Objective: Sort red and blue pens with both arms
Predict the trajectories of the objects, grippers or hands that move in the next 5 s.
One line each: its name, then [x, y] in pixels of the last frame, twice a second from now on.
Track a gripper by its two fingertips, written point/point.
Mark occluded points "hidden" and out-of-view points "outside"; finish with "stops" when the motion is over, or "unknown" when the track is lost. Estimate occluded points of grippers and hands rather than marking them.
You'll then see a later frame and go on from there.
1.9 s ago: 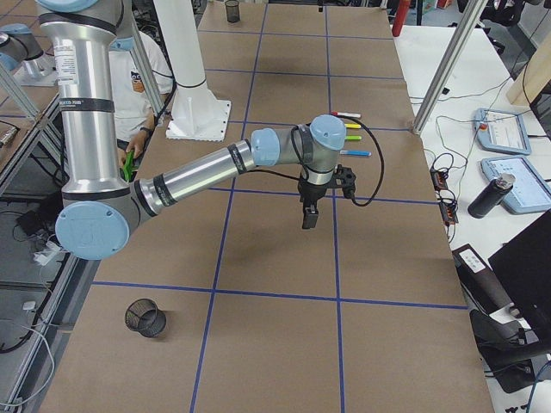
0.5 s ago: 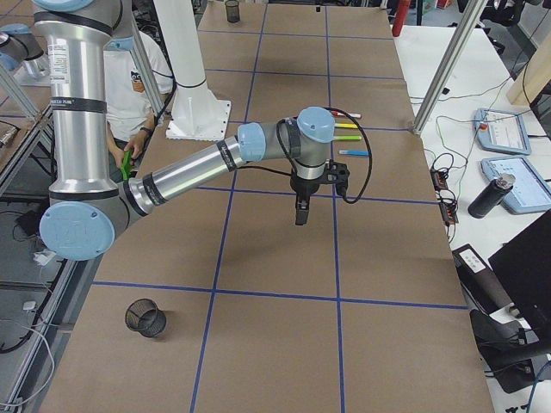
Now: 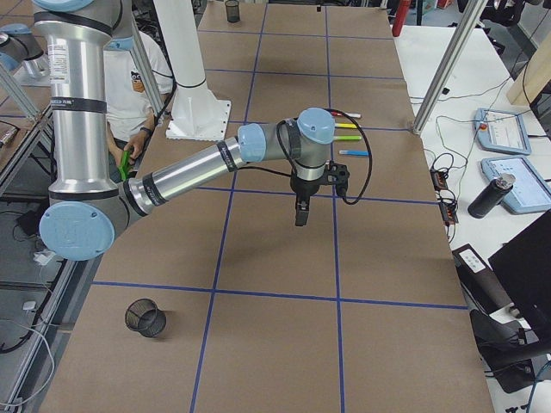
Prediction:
robot's left gripper: [322, 11]/[319, 17] [322, 11]/[320, 18] [324, 15]/[322, 21] [332, 42]/[329, 48] [343, 68]/[340, 76] [356, 89]/[352, 99] [360, 102]/[358, 112] [357, 111]/[355, 120] [356, 113]/[354, 122] stops
robot's right gripper: [300, 200]/[299, 224] [302, 199]/[302, 224] [302, 197]/[304, 221] [304, 193]/[308, 218] [310, 193]/[313, 216] [312, 192]/[314, 215] [311, 193]/[314, 216] [309, 193]/[311, 217] stops

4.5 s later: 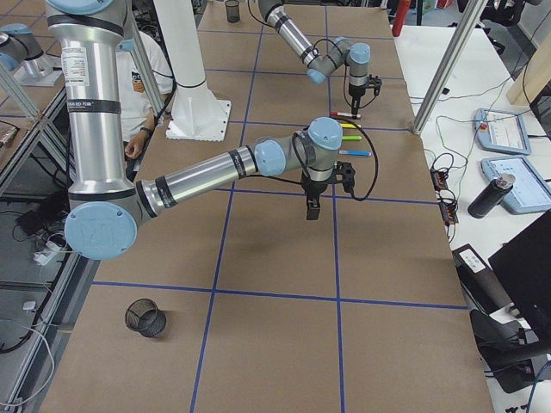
red pen: [346, 114] [348, 110] [351, 106] [353, 101] [351, 70] [330, 42] [309, 15] [298, 1] hidden hidden hidden
robot's left gripper: [356, 115]/[355, 122] [356, 117]/[355, 121] [359, 117]/[358, 119] [364, 104]/[364, 105] [360, 72]/[360, 74] [347, 39]/[347, 40] [324, 13]/[324, 14] outside outside outside outside
robot's right gripper: [308, 195]/[310, 218] [308, 196]/[310, 219] [308, 195]/[310, 219] [312, 192]/[314, 215] [325, 174]/[326, 196] [327, 165]/[329, 186] stops

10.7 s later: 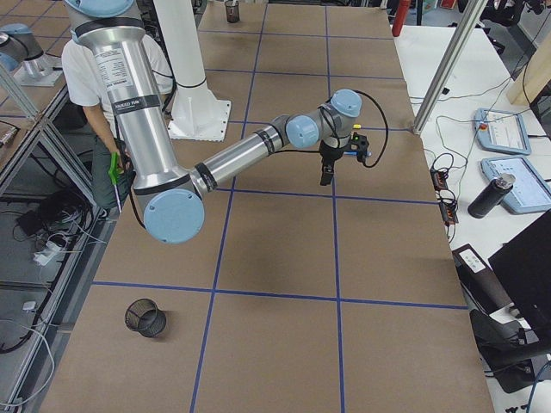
blue pen: [355, 153] [355, 153] [355, 153] [355, 153] [355, 153] [355, 153] [355, 153] [355, 153] [355, 153] [357, 156] [363, 164]
robot's left gripper: outside outside outside outside outside/[309, 4] [317, 3]/[317, 9] [318, 6]/[317, 12] stops
robot's right gripper: [324, 164]/[323, 185] [324, 164]/[323, 185] [324, 166]/[323, 186] [325, 165]/[324, 185] [337, 157]/[337, 176] [357, 152]/[357, 171] [364, 145]/[363, 162] [363, 145]/[362, 160] [360, 148]/[359, 160] [359, 151]/[359, 158] [366, 151]/[366, 154]

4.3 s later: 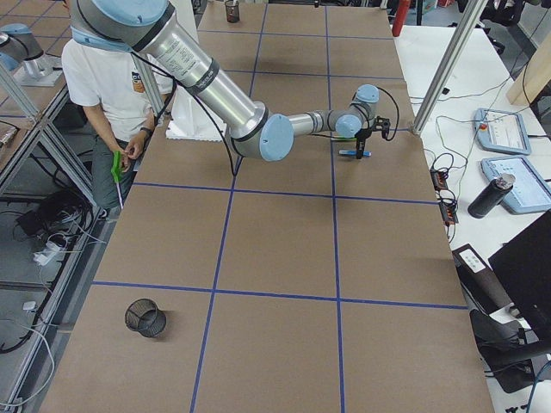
blue pen: [355, 153] [361, 162] [367, 170] [370, 194] [353, 228] [315, 259] [273, 282] [229, 299] [185, 317] [168, 313] [155, 306]
robot's left gripper: [318, 8]/[317, 13] [318, 8]/[317, 13] [318, 8]/[317, 13] [318, 8]/[317, 13] [322, 11]/[321, 16] [321, 19]/[320, 26] stops
robot's right gripper: [359, 149]/[359, 159] [361, 153]/[360, 156] [372, 159]/[372, 162] [377, 193]/[376, 197] [363, 229]/[363, 233] [325, 256]/[324, 261] [276, 283]/[275, 289] [232, 306]/[230, 312] [195, 318]/[192, 325] [173, 318]/[169, 324] [161, 307]/[158, 313]

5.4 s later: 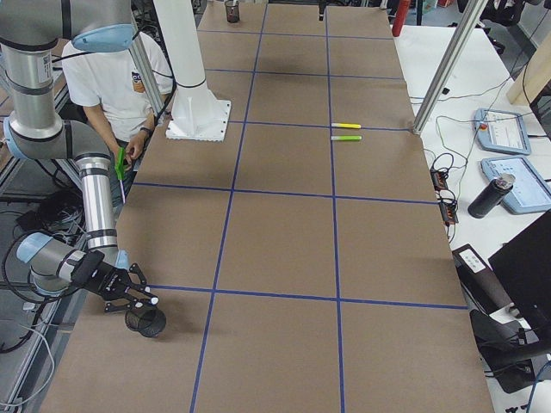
blue pen: [145, 300] [145, 304] [145, 308] [146, 313] [146, 320] [146, 322] hidden hidden hidden [146, 322] [146, 322]
robot's right gripper: [158, 300]/[154, 306] [155, 303]/[152, 309] [155, 306]/[151, 311] [152, 310]/[148, 315] [151, 310]/[147, 317] [157, 300]/[137, 330] [170, 322]/[150, 357] [207, 325]/[194, 364] [270, 307]/[267, 344] [309, 275]/[311, 307] [315, 262]/[318, 291]

